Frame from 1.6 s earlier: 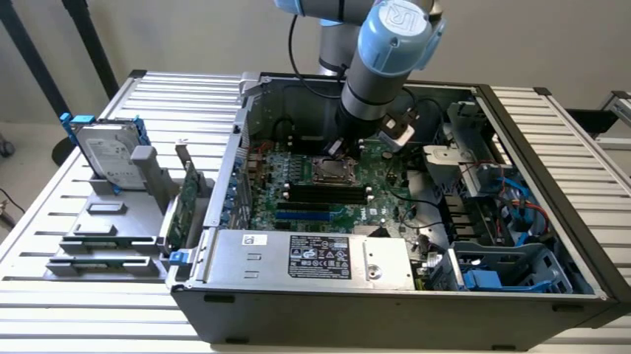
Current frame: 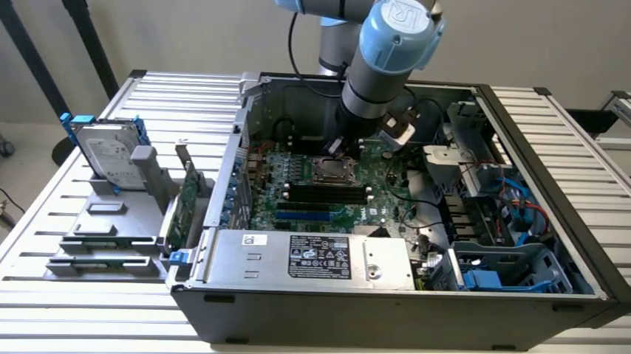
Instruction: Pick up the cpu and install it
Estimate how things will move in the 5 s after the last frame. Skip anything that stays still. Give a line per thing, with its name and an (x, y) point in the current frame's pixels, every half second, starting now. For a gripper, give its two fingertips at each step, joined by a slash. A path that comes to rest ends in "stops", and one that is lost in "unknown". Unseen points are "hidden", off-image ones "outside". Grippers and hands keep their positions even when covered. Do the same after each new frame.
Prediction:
gripper: (342, 155)/(343, 155) (342, 155)/(342, 155) (337, 155)/(337, 154) (333, 154)/(333, 154) (329, 153)/(330, 153) (326, 151)/(326, 151) stops

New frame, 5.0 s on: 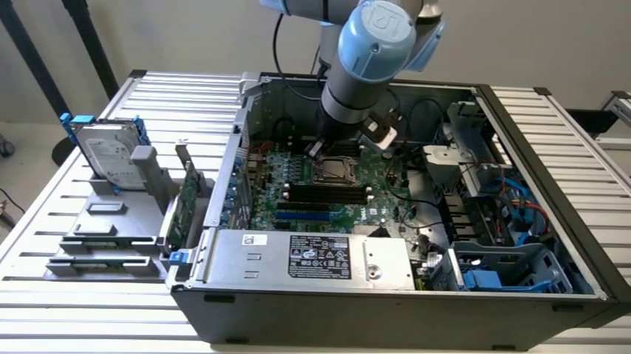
gripper: (324, 155)/(324, 154) (324, 153)/(324, 153) (325, 159)/(325, 158) (325, 161)/(326, 161) (326, 164)/(326, 164) (326, 167)/(326, 167) (320, 168)/(320, 168) (317, 169)/(317, 168) (317, 170)/(317, 170) (315, 172)/(315, 172) (313, 175)/(313, 175)

